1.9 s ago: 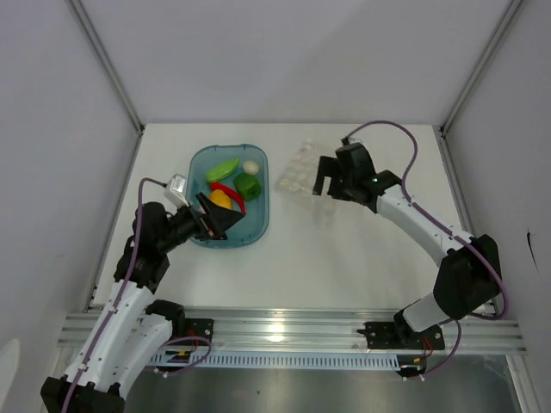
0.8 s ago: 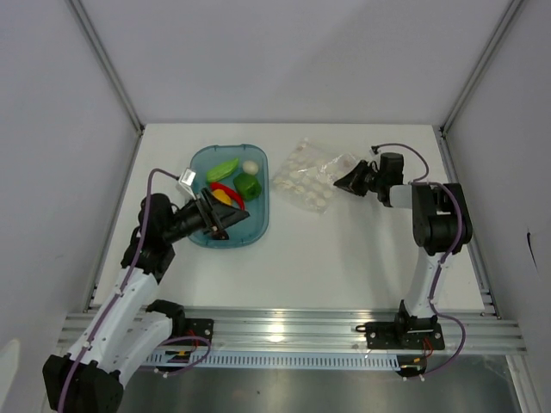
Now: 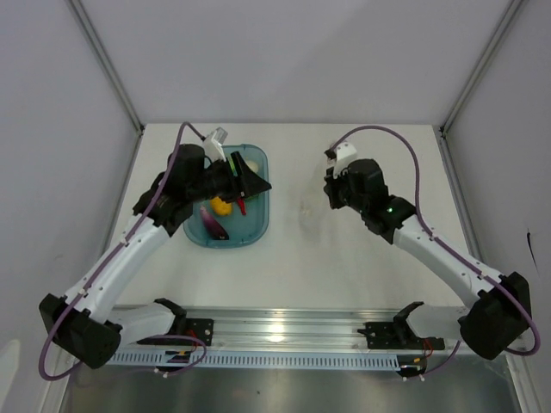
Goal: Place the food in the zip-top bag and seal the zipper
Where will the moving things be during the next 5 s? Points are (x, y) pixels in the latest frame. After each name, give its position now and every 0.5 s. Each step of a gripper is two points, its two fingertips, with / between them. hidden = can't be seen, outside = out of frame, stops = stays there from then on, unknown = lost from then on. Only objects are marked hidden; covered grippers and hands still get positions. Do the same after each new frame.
clear dotted zip-top bag: (315, 196) (297, 230) (299, 242) (298, 250) (297, 251) (301, 253) (312, 234) (323, 241) stops
robot's left gripper: (258, 189)/(270, 185) (265, 171)/(282, 167) (278, 168)/(290, 173) (293, 167)/(293, 178) (294, 190)/(291, 197) (295, 205)/(295, 205) (295, 191)/(295, 191) (311, 230)/(311, 230) (310, 236)/(310, 236) stops
robot's right gripper: (325, 188)/(325, 188) (312, 221)/(312, 221) (315, 230)/(315, 230) (308, 247)/(308, 247) (309, 246)/(309, 246) (311, 242)/(311, 242) (311, 230)/(333, 216) (333, 184)/(360, 184) (305, 210)/(323, 205) (297, 225)/(314, 217) (304, 220)/(309, 217)

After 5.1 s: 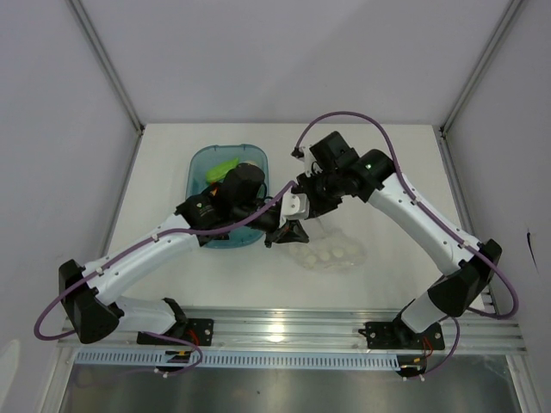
clear dotted zip-top bag: (325, 244) (328, 236) (326, 227) (326, 220) (345, 207) (330, 211) (324, 209) stops
robot's left gripper: (309, 240)/(309, 240) (313, 229)/(314, 237) (302, 179)/(319, 203) (259, 159)/(284, 164) (248, 163)/(274, 161) (233, 171)/(259, 164) (234, 178)/(260, 170) (234, 179)/(260, 171) (231, 188)/(256, 176) (236, 192)/(259, 180) (241, 190)/(257, 181)
robot's right gripper: (305, 216)/(308, 215) (318, 201)/(318, 201) (324, 199)/(324, 199) (337, 192)/(337, 192) (352, 173)/(352, 173) (322, 208)/(322, 208) (314, 205)/(314, 205) (321, 196)/(321, 196) (322, 197)/(322, 197) stops

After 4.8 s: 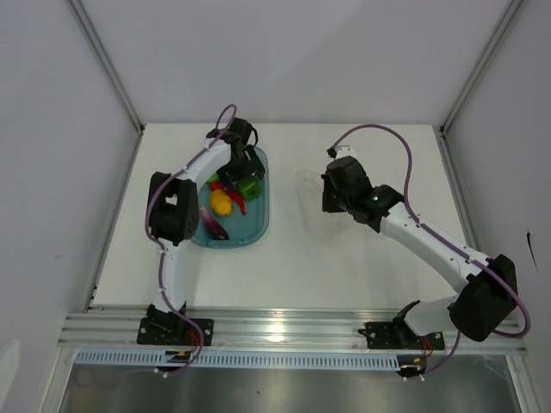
green bell pepper: (249, 188) (246, 169) (248, 151) (289, 171) (307, 186) (307, 195) (309, 206) (323, 215) (315, 231) stops
robot's left gripper: (237, 192)/(259, 181) (241, 189)/(257, 182) (236, 156)/(253, 148) (294, 186)/(303, 181) (301, 194)/(308, 188) (299, 200)/(311, 195) (300, 209)/(314, 209) (294, 190)/(315, 196) (248, 160)/(275, 154) (219, 186)/(246, 172) (206, 209)/(231, 195)
robot's right gripper: (324, 200)/(324, 200) (325, 199)/(325, 199) (326, 199)/(326, 199) (323, 200)/(323, 200) (324, 196)/(324, 196) (325, 194)/(325, 194) (321, 192)/(321, 192) (322, 188)/(322, 188) (326, 187)/(326, 187) (332, 189)/(332, 189) (332, 189)/(332, 189)

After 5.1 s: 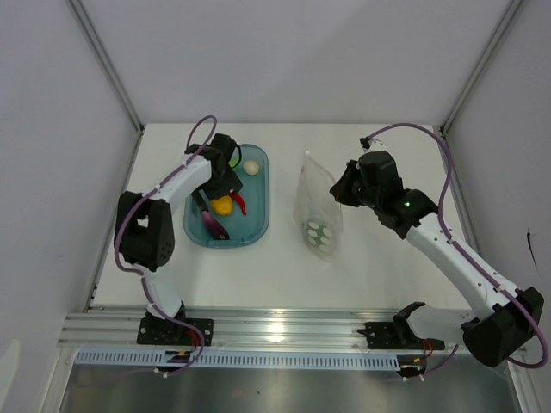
clear dotted zip-top bag: (318, 208) (319, 208) (319, 208) (319, 208) (317, 209) (318, 213) (322, 217) (325, 218) (321, 217) stops
green bell pepper: (319, 233) (320, 231) (320, 231) (320, 232) (317, 232) (317, 232) (323, 230) (329, 229) (324, 232) stops
yellow lemon-shaped fruit: (220, 202) (221, 202) (222, 203) (221, 197) (247, 160) (290, 162) (312, 187) (315, 211) (322, 221) (328, 222) (330, 222)
robot's left gripper: (208, 209)/(232, 195) (211, 210)/(233, 198) (213, 206)/(228, 198) (213, 202)/(228, 195) (235, 159)/(253, 152) (294, 167)/(307, 161) (303, 189)/(317, 183) (297, 205)/(315, 202) (282, 189)/(308, 189) (226, 171)/(255, 159) (225, 184)/(249, 169)

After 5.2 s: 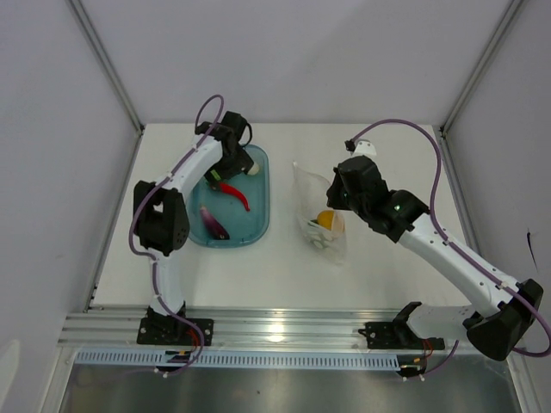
red chili pepper: (232, 193) (232, 193) (233, 193) (233, 194) (230, 197) (227, 199) (237, 174) (269, 172) (303, 205) (307, 214) (307, 208)
light green gourd: (222, 170) (222, 170) (222, 170) hidden hidden hidden (211, 188) (210, 193) (208, 197) hidden hidden
robot's left gripper: (221, 190)/(244, 174) (222, 193)/(242, 179) (220, 201)/(240, 188) (227, 205)/(245, 193) (229, 214)/(242, 205) (237, 209)/(237, 209) (241, 181)/(241, 181) (285, 188)/(285, 188) (302, 228)/(302, 228) (311, 225)/(311, 224) (313, 215)/(315, 211)

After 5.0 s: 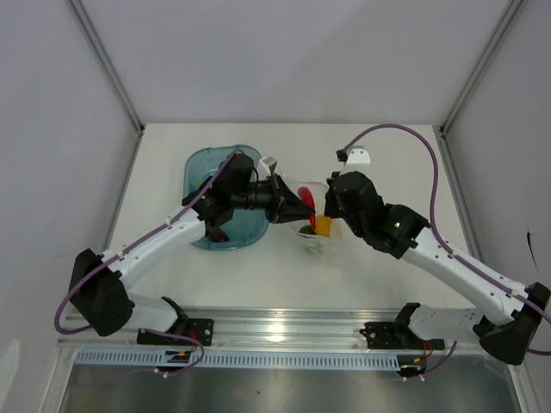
red chili pepper: (307, 206) (305, 224) (304, 230) (306, 230) (306, 230) (306, 230) (306, 230) (306, 230) hidden hidden hidden
light green gourd: hidden hidden (208, 197) (208, 197) (208, 197) (208, 197) (207, 198) (229, 172) (270, 169) (304, 202) (308, 215)
robot's left gripper: (313, 214)/(314, 212) (307, 211)/(323, 194) (262, 181)/(278, 173) (213, 174)/(234, 161) (199, 195)/(220, 185) (198, 207)/(218, 199) (202, 205)/(213, 200) (216, 186)/(227, 181) (284, 178)/(293, 176) (302, 216)/(308, 209) (304, 217)/(310, 206)

